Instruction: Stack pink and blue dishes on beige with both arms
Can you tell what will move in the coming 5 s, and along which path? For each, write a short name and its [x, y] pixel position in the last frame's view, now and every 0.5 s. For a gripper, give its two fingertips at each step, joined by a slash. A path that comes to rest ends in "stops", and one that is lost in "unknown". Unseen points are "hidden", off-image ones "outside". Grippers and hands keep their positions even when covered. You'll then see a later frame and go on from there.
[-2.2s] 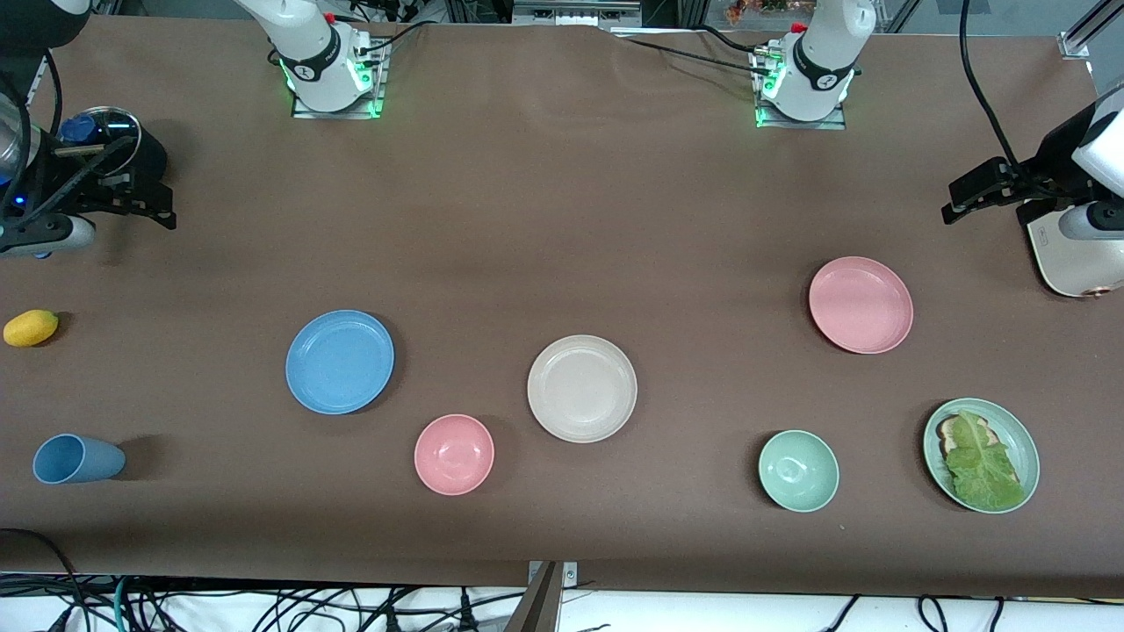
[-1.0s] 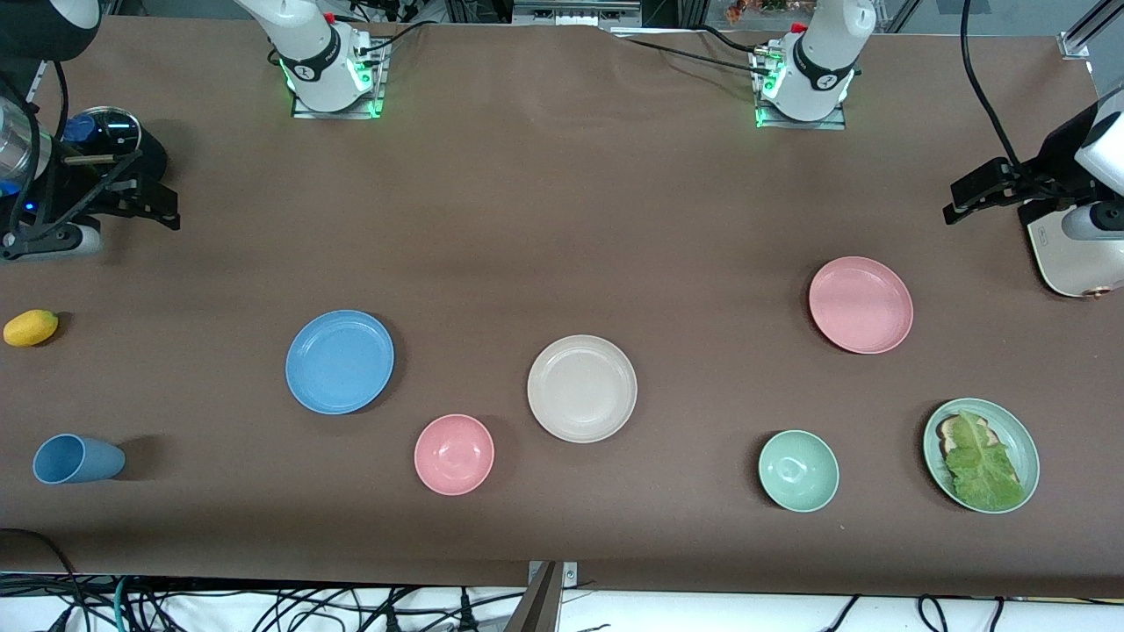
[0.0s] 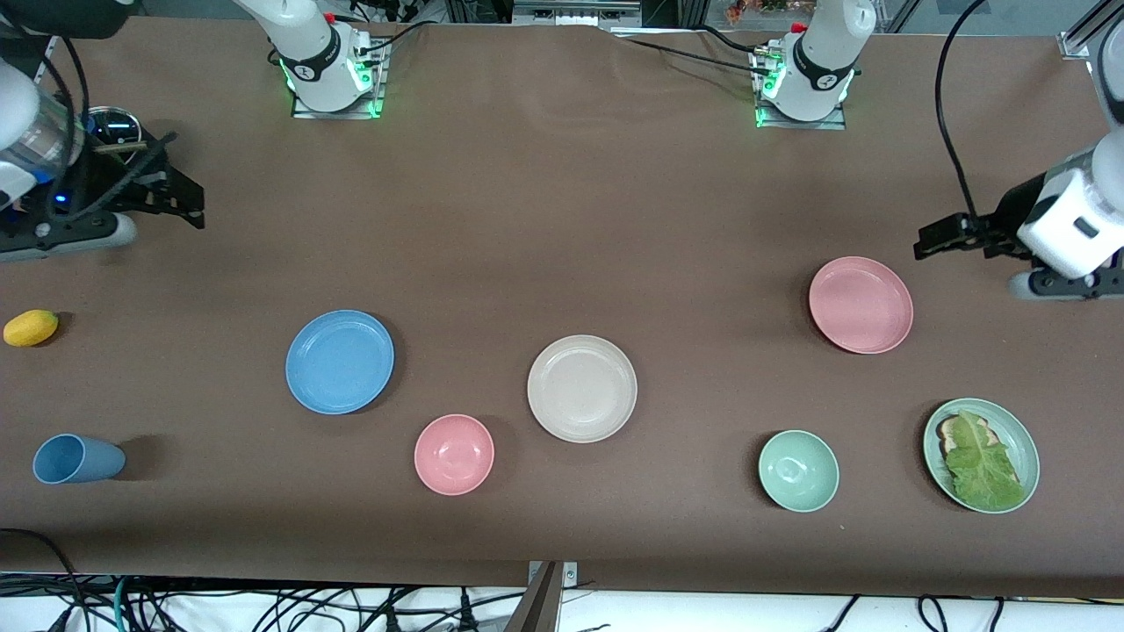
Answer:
robot's left gripper: [919, 250]/[983, 249] [900, 287]/[960, 284] [931, 322]/[988, 318] [949, 333]/[999, 334] [958, 340]/[1000, 345] [945, 345]/[984, 352] [930, 344]/[966, 351] [919, 332]/[950, 338] [905, 324]/[932, 326] [896, 320]/[923, 321] [898, 321]/[906, 321]
robot's right gripper: [123, 233]/[197, 222] [157, 253]/[230, 239] [162, 234]/[232, 220] [154, 222]/[223, 209] [153, 227]/[222, 213] [153, 227]/[222, 213] [153, 227]/[222, 214] [150, 228]/[219, 215] stops

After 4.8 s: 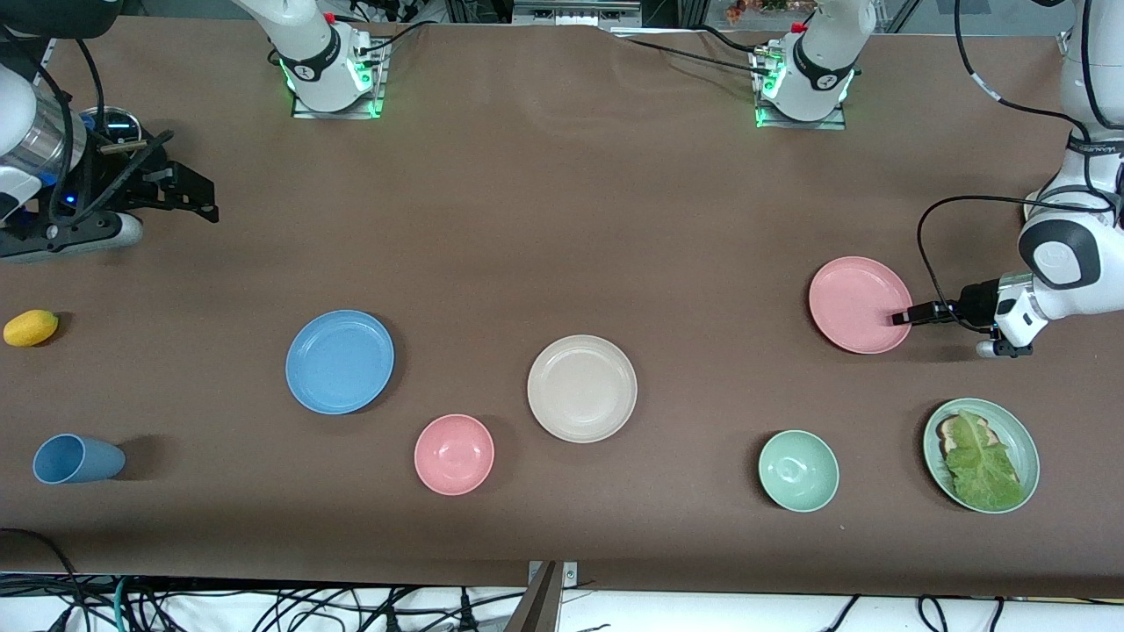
pink plate: [861, 305] [865, 321] [875, 323] [872, 319] [823, 317] [715, 328] [635, 345] [601, 359] [588, 368] [581, 375] [581, 378]
robot's left gripper: [894, 321]/[911, 321] [902, 322]/[904, 322] [917, 323]/[918, 323] [924, 319]/[926, 319] [882, 314]/[884, 314] [764, 317]/[766, 316] [681, 327]/[683, 326] [648, 338]/[651, 337] [632, 346]/[634, 345] [626, 351]/[629, 351] [626, 354]/[628, 353]

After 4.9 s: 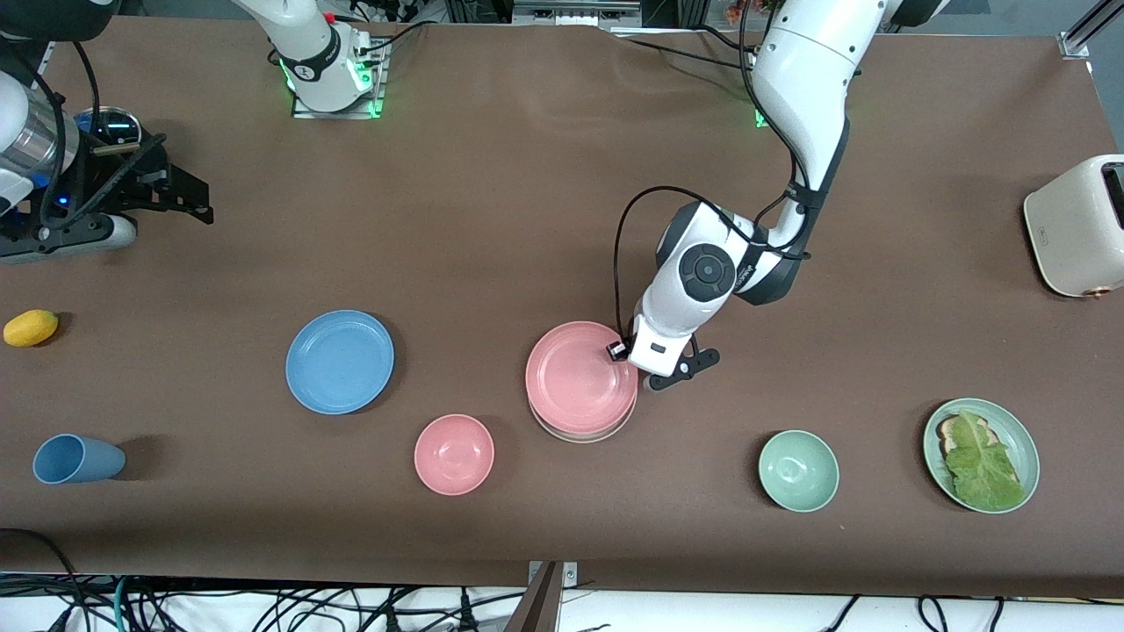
robot's left gripper: [626, 354]/[628, 353] [620, 360]/[636, 353] [635, 375]/[671, 361] [693, 379]/[736, 371] [772, 385]/[825, 381] [866, 369]/[923, 367] [935, 308]/[1002, 307] [956, 214]/[1025, 213] [939, 201]/[1010, 202] stops
robot's right gripper: [138, 229]/[207, 217] [138, 229]/[207, 217] [138, 229]/[207, 217] [138, 229]/[207, 217] [138, 229]/[207, 217] [138, 229]/[207, 217] [138, 229]/[207, 218] [128, 229]/[197, 219] [125, 229]/[194, 220] [121, 233]/[190, 224] [142, 252]/[209, 243]

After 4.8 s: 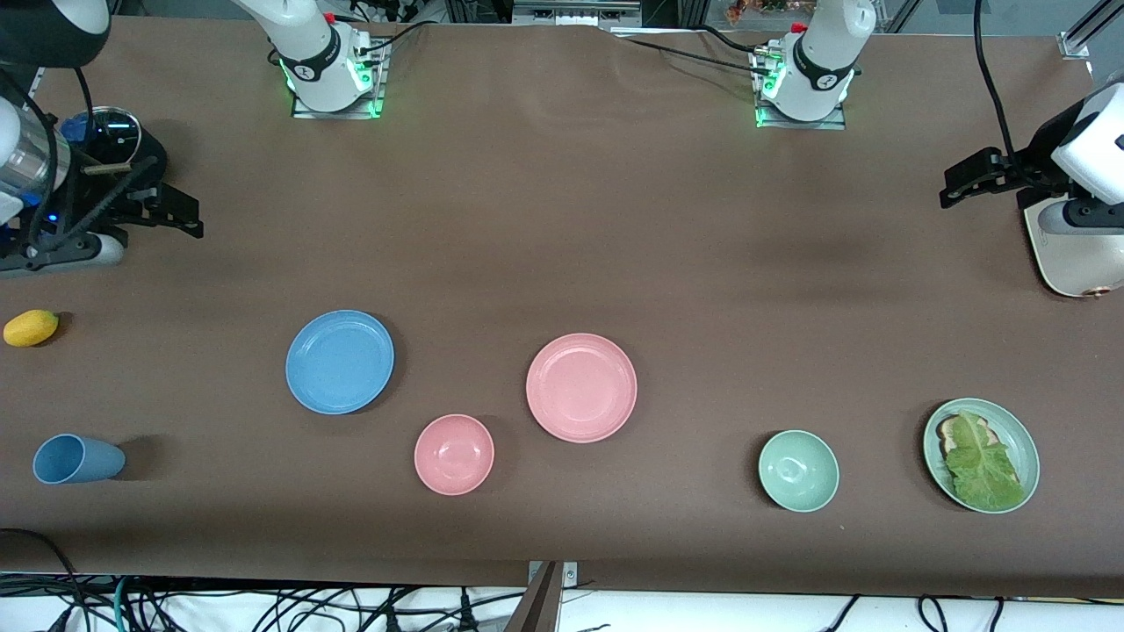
blue plate: [339, 362] [339, 362] [339, 362] [339, 362] [339, 362] [339, 362] [339, 362] [344, 360] [363, 354] [385, 347] [502, 344]
robot's right gripper: [129, 241]/[198, 232] [166, 279]/[229, 271] [213, 325]/[268, 318] [252, 327]/[297, 322] [252, 347]/[291, 344] [259, 361]/[294, 358] [268, 361]/[292, 359] [282, 360]/[292, 360] [283, 363]/[285, 363] [321, 353]/[323, 353] [445, 336]/[448, 336]

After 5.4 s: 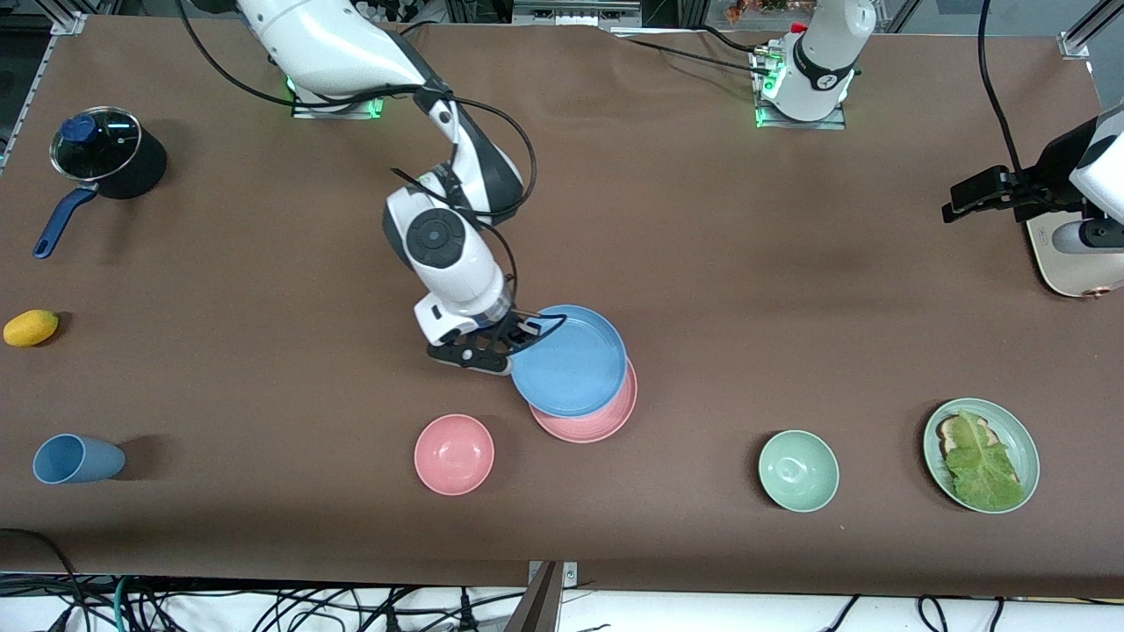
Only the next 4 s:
blue plate: [567, 360] [581, 373] [580, 381] stops
robot's right gripper: [513, 344]/[515, 345] [528, 352]/[530, 353] [523, 359]/[527, 360] [470, 357]/[507, 367] [322, 327]/[378, 333] [185, 241]/[247, 240] [154, 191]/[222, 190] [149, 191]/[217, 189] [141, 191]/[211, 189]

